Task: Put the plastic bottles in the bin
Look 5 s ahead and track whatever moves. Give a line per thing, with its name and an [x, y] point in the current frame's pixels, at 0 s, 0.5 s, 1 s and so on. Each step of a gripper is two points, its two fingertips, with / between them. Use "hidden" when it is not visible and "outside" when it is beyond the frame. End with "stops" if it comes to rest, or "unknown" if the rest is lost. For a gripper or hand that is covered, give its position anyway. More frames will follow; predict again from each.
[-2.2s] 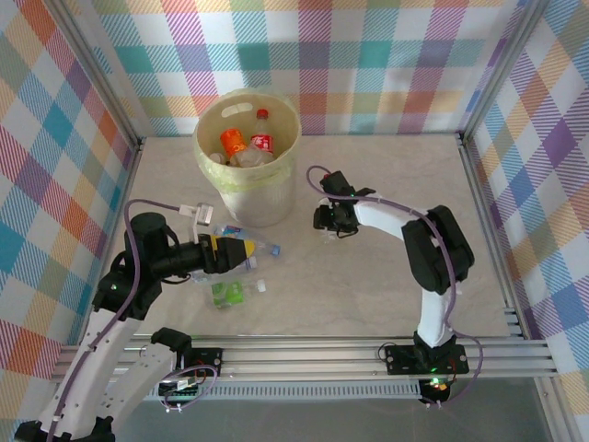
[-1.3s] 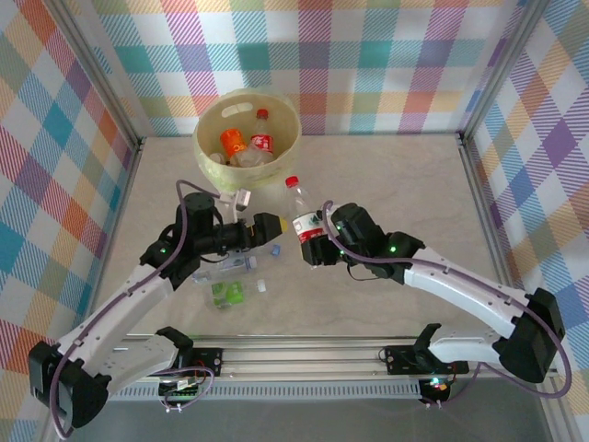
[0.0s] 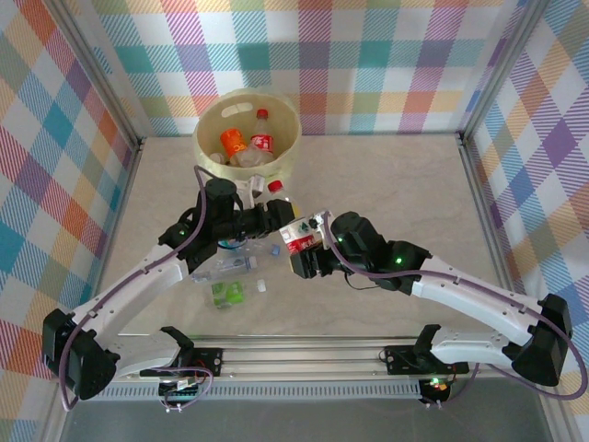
clear bottle with red cap and red-white label: [294, 227] [281, 164] [247, 105] [231, 103] [234, 112] [249, 126] [254, 137] stops
robot's left gripper: [287, 219]/[298, 213] [271, 155]/[283, 149] [230, 96]/[243, 85] [214, 97]/[228, 87] [215, 103]/[233, 94] [232, 120]/[245, 108] [225, 137]/[248, 118] [210, 146]/[236, 146] [204, 217]/[229, 217] [204, 226]/[227, 221] [207, 228]/[229, 223]
robot's right gripper: [291, 259]/[310, 248] [293, 263]/[315, 249] [299, 266]/[322, 252] [304, 266]/[327, 253] [303, 268]/[327, 256] [302, 269]/[326, 257] [300, 271]/[324, 259] [277, 294]/[294, 276] [251, 304]/[261, 281] [243, 304]/[248, 282] [241, 306]/[245, 280]

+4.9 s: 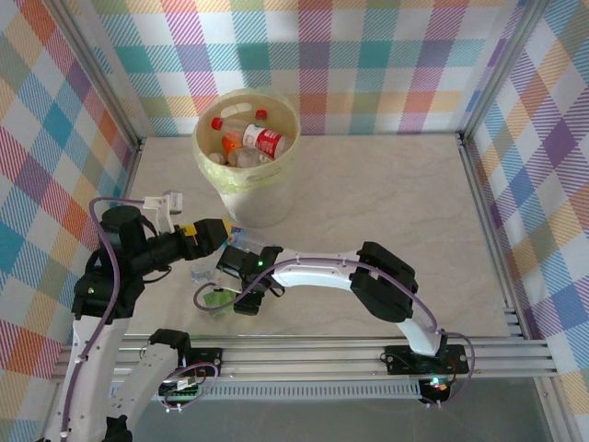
clear bottle with green label: [228, 298] [225, 300] [224, 298] [244, 300] [267, 297] [288, 273] [289, 260] [288, 258] [281, 242] [264, 176] [263, 149]
robot's left gripper: [207, 228]/[229, 223] [209, 228]/[230, 224] [210, 228]/[231, 223] [211, 230]/[232, 225] [213, 230]/[233, 225] [230, 242]/[246, 234] [264, 252]/[282, 243] [272, 247]/[285, 239] [270, 236]/[280, 230] [249, 166]/[258, 157] [250, 114]/[256, 100]
robot's right gripper: [243, 306]/[247, 282] [233, 311]/[237, 283] [232, 308]/[237, 286] [257, 311]/[263, 293] [280, 312]/[289, 296] [291, 290]/[305, 279] [285, 277]/[299, 268] [282, 277]/[295, 267] [278, 280]/[299, 263] [287, 277]/[309, 259] [291, 278]/[312, 260]

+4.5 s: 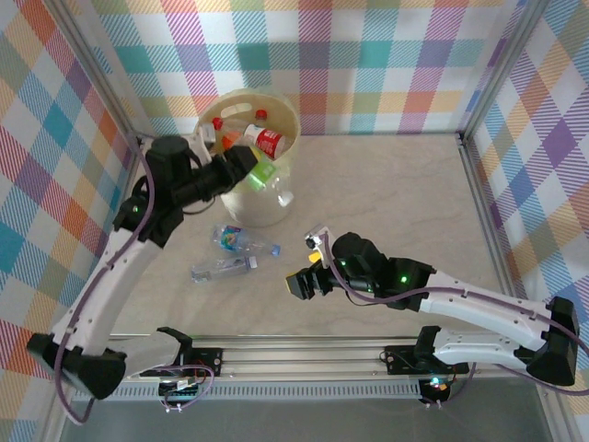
clear bottle with green label: [264, 176] [263, 149] [261, 121] [264, 113] [270, 118] [274, 121] stops
robot's left gripper: [248, 165]/[258, 156] [250, 113]/[256, 100] [249, 107]/[256, 92] [241, 108]/[252, 88] [219, 110]/[239, 90] [205, 168]/[231, 160] [181, 252]/[211, 237] [169, 256]/[200, 239] [152, 249]/[188, 236] [143, 252]/[180, 238] [153, 250]/[189, 237]
robot's right gripper: [287, 277]/[309, 259] [291, 278]/[312, 260] [296, 279]/[318, 261] [298, 280]/[319, 263] [297, 281]/[319, 264] [278, 284]/[296, 261] [252, 288]/[264, 263] [229, 279]/[239, 256] [222, 273]/[231, 253] [230, 276]/[239, 256] [232, 281]/[240, 260]

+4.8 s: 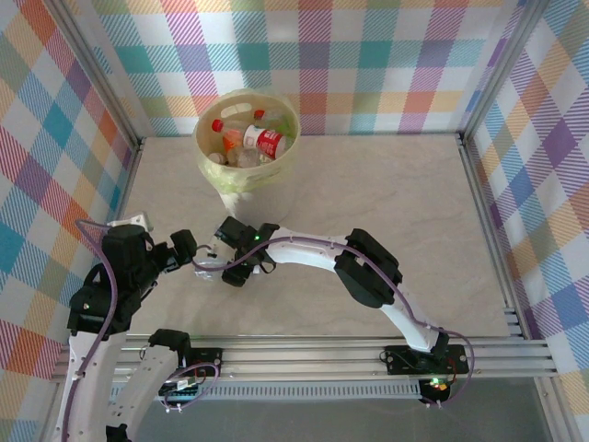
clear bottle with white cap: [226, 269] [239, 268] [251, 268] [258, 264] [249, 262] [245, 263] [240, 243] [246, 170] [253, 121] [256, 108] [260, 113]
robot's left gripper: [149, 250]/[186, 237] [157, 250]/[192, 237] [167, 250]/[199, 235] [208, 260]/[227, 239] [229, 260]/[244, 241] [235, 255]/[243, 244] [227, 233]/[236, 224] [225, 146]/[233, 134] [231, 107]/[235, 92] [239, 98]/[243, 81] [245, 107]/[251, 86]
robot's right gripper: [230, 277]/[239, 258] [239, 285]/[246, 267] [259, 294]/[267, 278] [268, 289]/[280, 277] [254, 288]/[266, 277] [249, 289]/[260, 278] [255, 291]/[272, 273] [270, 284]/[289, 265] [276, 283]/[296, 264] [282, 282]/[302, 263] [282, 281]/[303, 263]

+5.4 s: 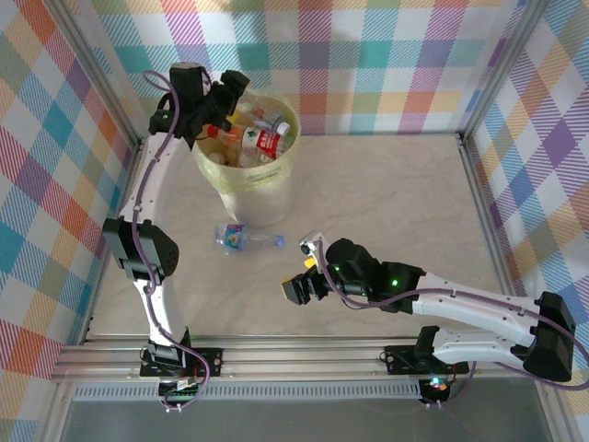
clear bottle with white cap: [261, 116] [249, 116] stops
clear bottle with blue cap and colourful label: [248, 239] [248, 239] [248, 239] [248, 239] [248, 239] [246, 238] [242, 242] [241, 247] [247, 247] [245, 252] [242, 257]
robot's left gripper: [237, 111]/[247, 84] [210, 116]/[227, 90] [202, 151]/[228, 138] [210, 227]/[231, 213] [208, 263]/[226, 240] [199, 264]/[211, 236] [199, 267]/[209, 240] [200, 270]/[211, 244] [213, 273]/[224, 250] [228, 262]/[240, 240] [230, 255]/[238, 238]
robot's right gripper: [284, 283]/[304, 264] [284, 285]/[305, 266] [282, 276]/[303, 257] [266, 265]/[284, 243] [258, 260]/[272, 235] [256, 260]/[268, 235] [256, 262]/[265, 244] [259, 265]/[264, 256] [270, 272]/[277, 265] [263, 283]/[270, 275] [262, 289]/[268, 282]

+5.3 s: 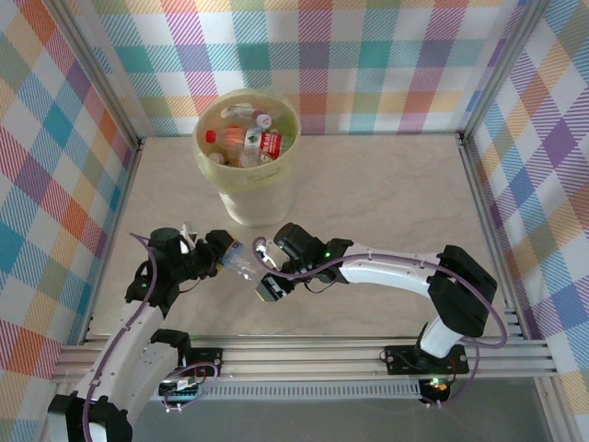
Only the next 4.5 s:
clear bottle with blue cap and colourful label: [240, 260] [236, 206] [231, 148] [227, 136] [224, 136] [222, 133] [218, 133] [219, 134] [221, 135] [224, 135]
robot's left gripper: [228, 253]/[235, 239] [220, 209]/[229, 194] [213, 134]/[220, 115] [210, 126]/[219, 105] [212, 131]/[222, 109] [202, 124]/[215, 99] [173, 127]/[192, 106] [193, 127]/[215, 111] [204, 131]/[223, 123] [210, 132]/[228, 125]
robot's right gripper: [260, 291]/[269, 280] [267, 284]/[283, 263] [283, 278]/[301, 256] [289, 276]/[308, 255] [288, 276]/[308, 256] [290, 275]/[311, 255] [294, 267]/[317, 249] stops

